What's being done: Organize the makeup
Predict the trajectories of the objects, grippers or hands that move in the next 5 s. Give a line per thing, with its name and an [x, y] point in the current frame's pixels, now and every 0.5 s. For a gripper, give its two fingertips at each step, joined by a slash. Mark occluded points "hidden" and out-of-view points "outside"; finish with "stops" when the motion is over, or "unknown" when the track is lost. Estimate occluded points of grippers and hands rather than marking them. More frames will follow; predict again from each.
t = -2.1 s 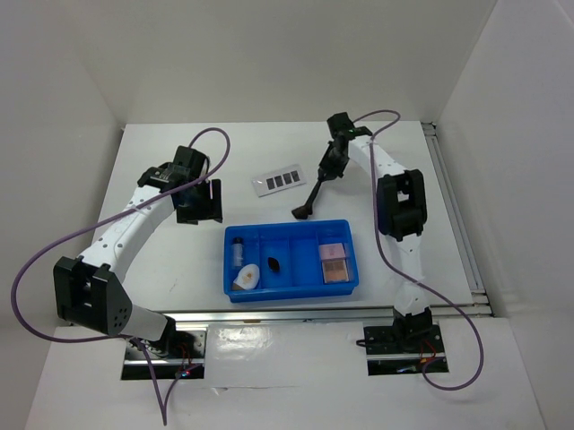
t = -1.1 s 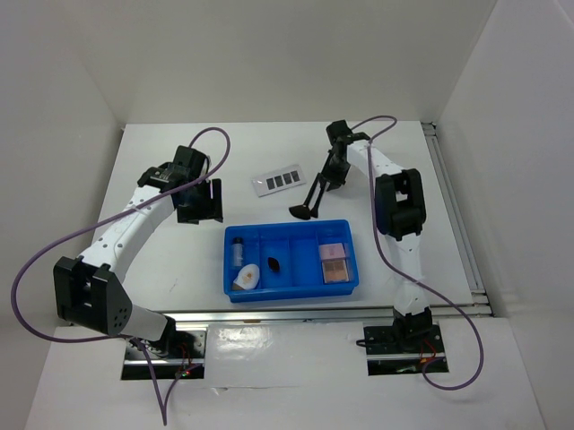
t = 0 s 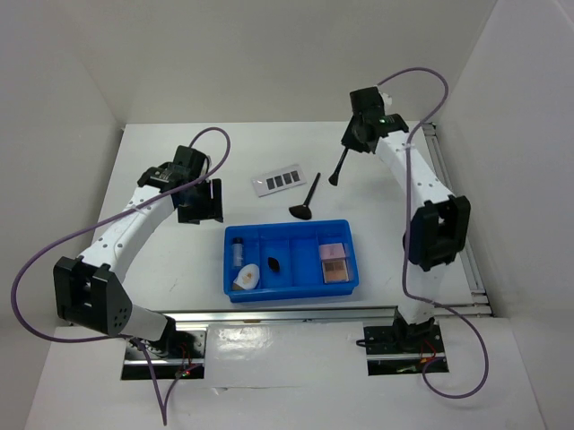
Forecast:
slim black makeup brush: [343, 159] [294, 225] [280, 246] [263, 256] stops
black fan brush: [306, 199] [306, 199] [306, 199] [306, 199] [306, 199] [306, 199] [306, 200] [315, 197] [310, 163] [289, 239] [278, 252]
robot's left gripper: [199, 221]/[221, 219] [197, 219]/[220, 216] [192, 219]/[216, 217] [191, 223]/[214, 220] [189, 224]/[213, 221] stops
robot's right gripper: [348, 145]/[348, 146] [291, 211]/[292, 211] [274, 235]/[275, 235] [266, 238]/[274, 238] [283, 219]/[292, 220] [306, 167]/[321, 171] [312, 186]/[325, 188] [324, 182]/[325, 182] [315, 133]/[316, 134] [282, 214]/[283, 214] [272, 230]/[273, 230]

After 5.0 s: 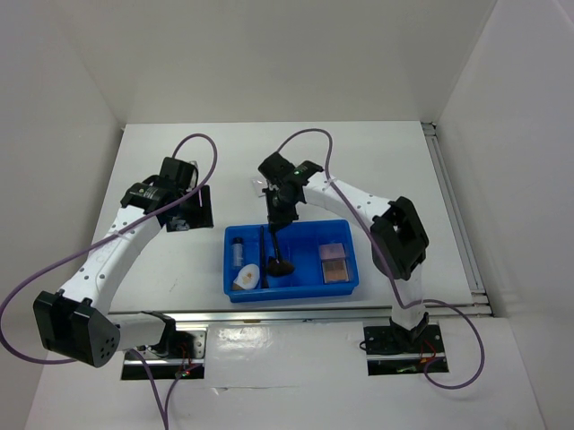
black fan brush: [278, 252] [275, 258] [274, 263] stops
robot's left gripper: [188, 227]/[211, 224] [187, 227]/[211, 224] [187, 228]/[211, 225] [187, 228]/[211, 225] [188, 227]/[211, 224] [188, 227]/[211, 224] [187, 227]/[211, 224] [187, 227]/[210, 224] [222, 219]/[243, 213] [246, 204]/[263, 193] [251, 193]/[265, 183]
robot's right gripper: [271, 230]/[273, 230] [268, 232]/[272, 232] [270, 236]/[271, 236] [279, 246]/[279, 246] [262, 217]/[262, 217] [259, 225]/[259, 225] [265, 232]/[265, 232] [269, 164]/[288, 166] [290, 172]/[308, 176] [332, 161]/[351, 167] [354, 172]/[374, 180]

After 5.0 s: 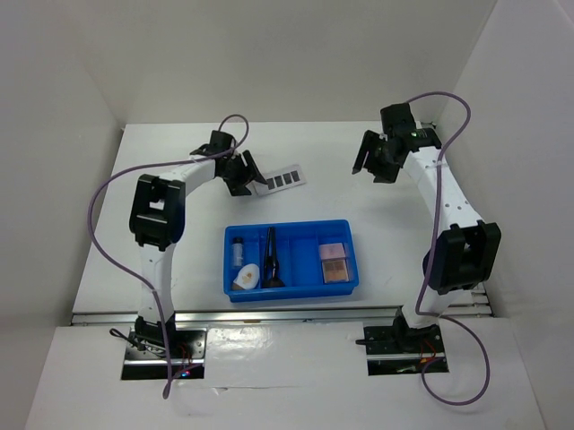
clear eyeshadow palette: [279, 180] [281, 180] [285, 176] [259, 170] [237, 185] [237, 185] [238, 185] [238, 186] [241, 187] stops
robot's left gripper: [251, 193]/[265, 183] [257, 187]/[268, 179] [265, 185]/[265, 185] [259, 141]/[259, 141] [254, 140]/[254, 140] [210, 165]/[219, 158] [218, 177]/[218, 177] [215, 179]/[215, 179] [217, 179]/[217, 179] [225, 179]/[225, 179] [226, 179]/[226, 179]
robot's right gripper: [354, 172]/[374, 180] [356, 174]/[376, 182] [356, 177]/[376, 185] [354, 177]/[374, 185] [336, 174]/[355, 181] [294, 162]/[312, 165] [270, 173]/[284, 177] [263, 181]/[277, 185] [263, 184]/[277, 189] [258, 184]/[271, 189] [252, 198]/[260, 204]

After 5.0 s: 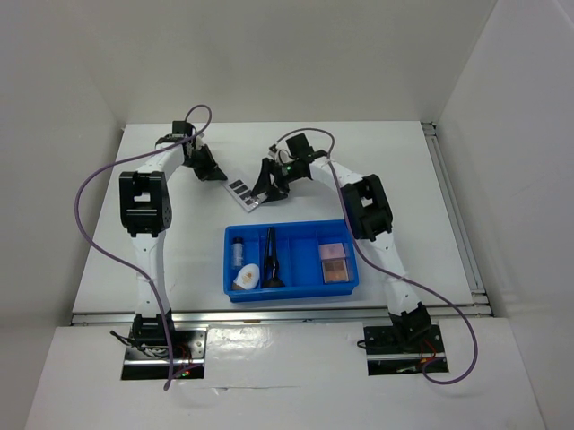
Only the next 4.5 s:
clear eyeshadow palette: [244, 191] [243, 183] [246, 154] [282, 142] [308, 185] [313, 237] [310, 246] [306, 251] [304, 254] [303, 255]
robot's left gripper: [226, 179]/[226, 179] [226, 179]/[226, 179] [219, 174]/[232, 165] [205, 139]/[222, 128] [200, 173]/[218, 162] [199, 187]/[218, 176] [201, 192]/[220, 181] stops
robot's right gripper: [251, 197]/[261, 203] [256, 202]/[257, 202] [255, 161]/[255, 161] [289, 149]/[289, 149] [323, 219]/[323, 219] [320, 258]/[320, 258] [310, 258]/[310, 258] [309, 266]/[309, 266] [296, 269]/[314, 269] [306, 221]/[337, 226]

